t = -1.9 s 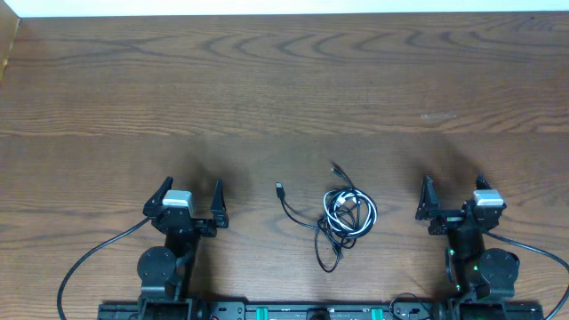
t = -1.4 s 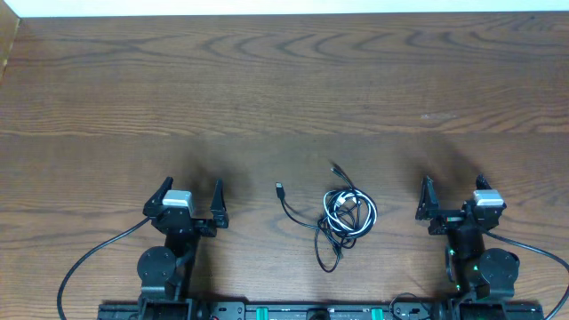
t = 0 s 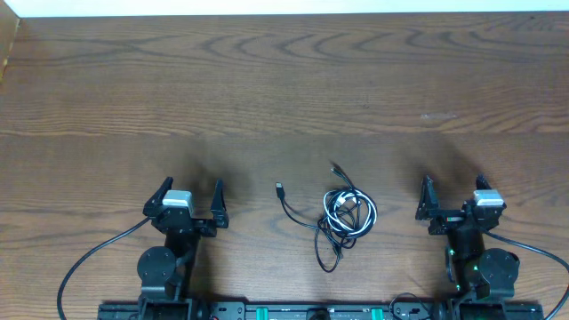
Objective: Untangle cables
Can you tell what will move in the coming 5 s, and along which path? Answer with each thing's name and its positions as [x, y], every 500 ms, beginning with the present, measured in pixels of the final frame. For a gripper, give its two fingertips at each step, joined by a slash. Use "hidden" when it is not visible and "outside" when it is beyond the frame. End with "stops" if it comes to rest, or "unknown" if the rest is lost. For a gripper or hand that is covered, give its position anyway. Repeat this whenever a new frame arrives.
black cable: [336, 220] [336, 220] [336, 220] [336, 220] [336, 220] [336, 220] [336, 220] [336, 220] [336, 220] [336, 220] [323, 211]
white cable: [349, 212] [349, 212] [349, 212] [349, 212] [349, 212] [349, 212] [349, 212] [349, 212] [349, 212] [349, 212] [333, 198]
robot's left gripper: [175, 178]/[221, 182] [175, 178]/[221, 182] [177, 178]/[223, 183] [173, 176]/[222, 184] [183, 175]/[231, 184] [186, 185]/[232, 192] stops
robot's right gripper: [426, 178]/[475, 176] [426, 178]/[475, 176] [426, 178]/[475, 176] [426, 178]/[475, 176] [426, 178]/[475, 176] [418, 179]/[463, 174] [391, 198]/[410, 188] [395, 196]/[423, 207] [376, 216]/[400, 229] [365, 215]/[388, 227] [363, 204]/[363, 204]

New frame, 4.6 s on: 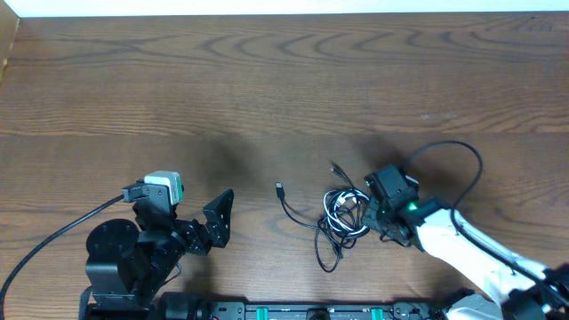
black cable: [336, 220] [320, 208] [311, 193] [315, 166] [318, 159] [315, 156] [314, 149] [314, 151] [317, 156] [319, 162] [324, 165]
white cable: [349, 212] [329, 195] [318, 177] [324, 150] [325, 141] [326, 136] [329, 131] [330, 133] [333, 142] [336, 150] [341, 154]
robot's left gripper: [186, 186]/[233, 193] [186, 186]/[233, 193] [186, 186]/[233, 193] [186, 186]/[233, 193] [186, 185]/[232, 192] [191, 183]/[236, 192] [219, 213]/[236, 181] [252, 208]/[253, 163] [277, 176]/[278, 174] [273, 138]/[273, 137] [288, 148]/[289, 147]
robot's right gripper: [369, 215]/[383, 222] [355, 195]/[355, 195] [342, 179]/[342, 179] [351, 142]/[351, 142] [350, 135]/[350, 135] [350, 135]/[350, 135] [352, 134]/[352, 134] [348, 138]/[348, 138] [348, 139]/[348, 139] [351, 152]/[351, 152] [364, 158]/[364, 158]

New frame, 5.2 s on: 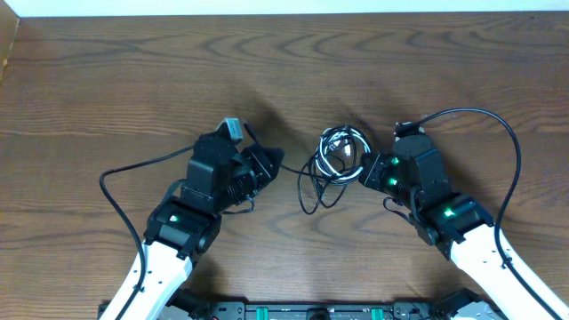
black cable: [326, 165] [325, 169] [324, 165] [312, 164] [300, 160] [256, 167] [242, 165] [228, 164] [227, 162] [227, 160] [244, 158]
white cable: [343, 155] [333, 154] [333, 155] [318, 155] [303, 149] [265, 161] [252, 155] [239, 153] [241, 150] [242, 147] [260, 144]
robot's left gripper: [281, 154]/[282, 154] [303, 169]/[304, 168] [288, 175]/[312, 160] [284, 164]/[305, 161] [289, 161]/[290, 161] [261, 158]/[266, 156] [249, 168]/[276, 153] [270, 197]/[281, 167] [262, 190]/[267, 164] [255, 172]/[256, 169] [267, 156]/[267, 154]
robot's right gripper: [364, 158]/[364, 158] [355, 156]/[355, 156] [354, 157]/[354, 157] [340, 150]/[340, 150] [323, 155]/[323, 155] [338, 162]/[338, 162] [345, 162]/[349, 160] [357, 157]/[365, 156] [361, 157]/[371, 156] [363, 161]/[373, 160] [364, 168]/[373, 168]

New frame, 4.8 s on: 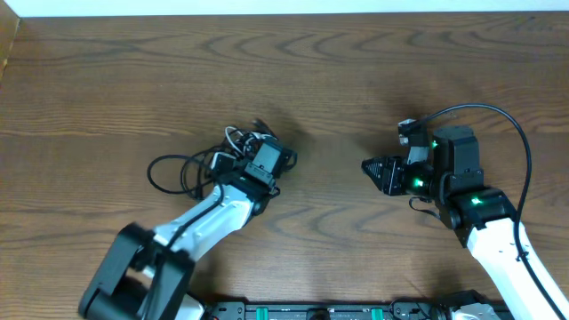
black cable: [229, 158] [266, 157] [282, 168] [283, 180] [282, 180] [282, 176] [279, 172] [275, 168] [276, 166] [277, 166] [285, 168]
white cable: [244, 145] [282, 142] [298, 150] [300, 163] [301, 166] [299, 162] [296, 159] [293, 155] [294, 153] [296, 152] [304, 152]
robot's left gripper: [260, 170]/[260, 168] [275, 148]/[275, 146] [284, 153]/[284, 151] [288, 169]/[288, 167] [289, 169]/[288, 167] [292, 166]/[292, 164] [282, 159]/[283, 157] [285, 155]/[285, 154] [291, 156]/[291, 154] [292, 156]/[292, 154] [310, 163]/[310, 162]
robot's right gripper: [364, 165]/[372, 165] [363, 167]/[372, 169] [349, 175]/[359, 184] [316, 172]/[327, 179] [304, 179]/[315, 185] [315, 181]/[321, 185] [311, 184]/[319, 188] [304, 173]/[319, 188] [304, 165]/[317, 183] [304, 164]/[317, 182] [313, 158]/[323, 172]

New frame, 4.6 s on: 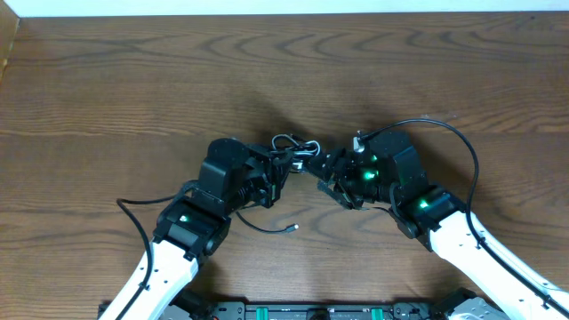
black cable: [277, 166] [287, 168] [297, 170] [310, 173] [326, 176] [336, 172] [341, 162] [348, 158] [344, 153] [337, 148] [319, 142]
white cable: [296, 152] [306, 152] [317, 153] [325, 158] [332, 166] [341, 161] [352, 147] [355, 148] [354, 148] [351, 148] [339, 149]
robot's left gripper: [294, 157]/[294, 156] [312, 164]/[312, 162] [318, 169]/[318, 167] [284, 162]/[284, 160] [285, 170]/[287, 154] [287, 164]/[315, 155] [273, 152]/[306, 160] [306, 150]/[343, 172] [320, 142]/[333, 149] [303, 123]/[304, 123] [268, 101]/[269, 101]
robot's right gripper: [305, 163]/[317, 181] [316, 155]/[325, 170] [336, 151]/[336, 151] [335, 156]/[335, 156] [341, 170]/[341, 170] [347, 153]/[347, 153] [356, 135]/[356, 135] [356, 135]/[356, 135] [355, 140]/[355, 140] [354, 144]/[354, 144] [369, 171]/[369, 171]

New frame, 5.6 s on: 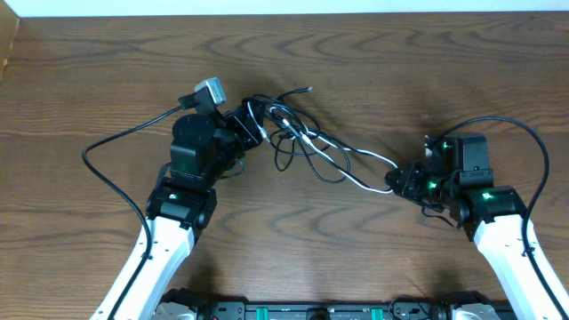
black cable: [298, 135] [296, 137] [293, 138] [293, 140] [298, 141] [304, 142] [309, 145] [321, 153] [332, 160] [335, 164] [316, 156]
white cable: [325, 151] [322, 149] [318, 147] [315, 145] [315, 142] [315, 139] [317, 141] [324, 154] [337, 161] [339, 164] [316, 157]
robot's left gripper: [261, 103]/[262, 102] [263, 126]/[264, 125] [258, 126]/[259, 125] [262, 126]/[262, 124] [287, 109]/[289, 107] [288, 117]/[289, 117] [293, 121]/[294, 120] [307, 129]/[308, 129] [322, 122]/[322, 122] [299, 131]/[305, 128] [289, 143]/[290, 142]
robot's right gripper: [389, 177]/[400, 182] [370, 164]/[388, 168] [356, 171]/[374, 169] [340, 176]/[347, 173] [385, 182]/[394, 184] [356, 166]/[379, 167] [328, 159]/[345, 154] [332, 144]/[347, 153] [345, 162]/[348, 163] [349, 152]/[350, 152] [326, 154]/[326, 154]

